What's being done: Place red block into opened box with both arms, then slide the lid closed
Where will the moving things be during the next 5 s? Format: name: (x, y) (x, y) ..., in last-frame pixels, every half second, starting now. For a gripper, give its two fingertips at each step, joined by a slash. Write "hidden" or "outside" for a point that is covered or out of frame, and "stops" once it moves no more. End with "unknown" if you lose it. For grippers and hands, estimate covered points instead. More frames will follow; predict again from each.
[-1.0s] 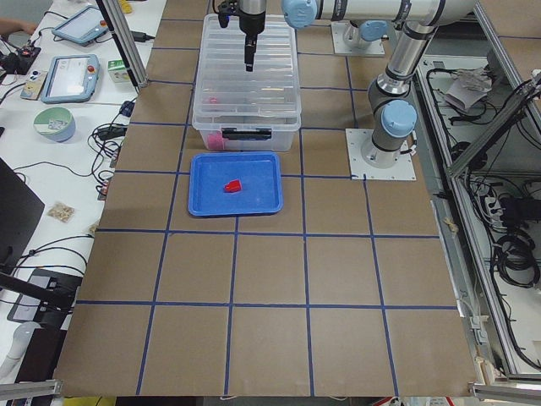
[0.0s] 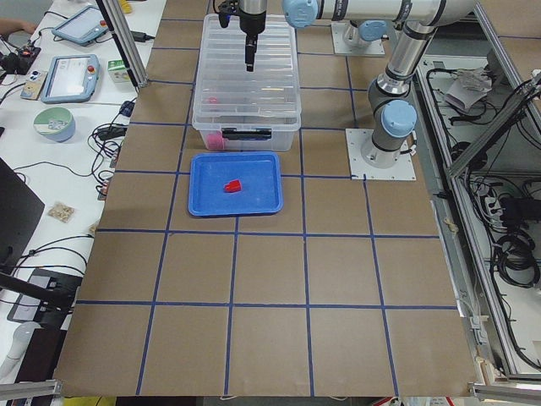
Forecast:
red block: (232, 186) (232, 186) (232, 186) (232, 186) (232, 186) (232, 181) (229, 164) (227, 147) (233, 134) (242, 122) (250, 110)
clear plastic box lid: (248, 68) (248, 66) (248, 63) (249, 59) (250, 42) (250, 30) stops
left gripper: (250, 71)/(250, 66) (248, 93)/(248, 88) (240, 135)/(240, 128) (232, 177)/(232, 169) (234, 190)/(234, 179) (235, 192)/(234, 179) (231, 173)/(231, 163) (228, 154)/(228, 146) (234, 140)/(234, 133) (242, 128)/(242, 121) (250, 115)/(250, 109)

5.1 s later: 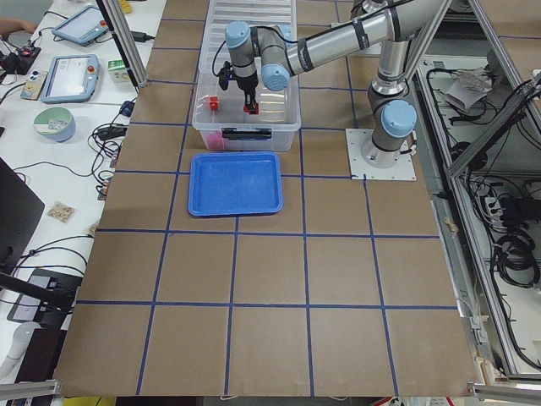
clear plastic box lid: (250, 28) (250, 28) (250, 28) (250, 28) (250, 28) (250, 28) (250, 30) (250, 33) (249, 37) (249, 48) (248, 60)
left gripper: (252, 113)/(252, 107) (255, 121)/(255, 115) (253, 120)/(253, 113) (247, 114)/(247, 106) (250, 93)/(250, 86) (254, 72)/(254, 65) (254, 67)/(254, 61) stops

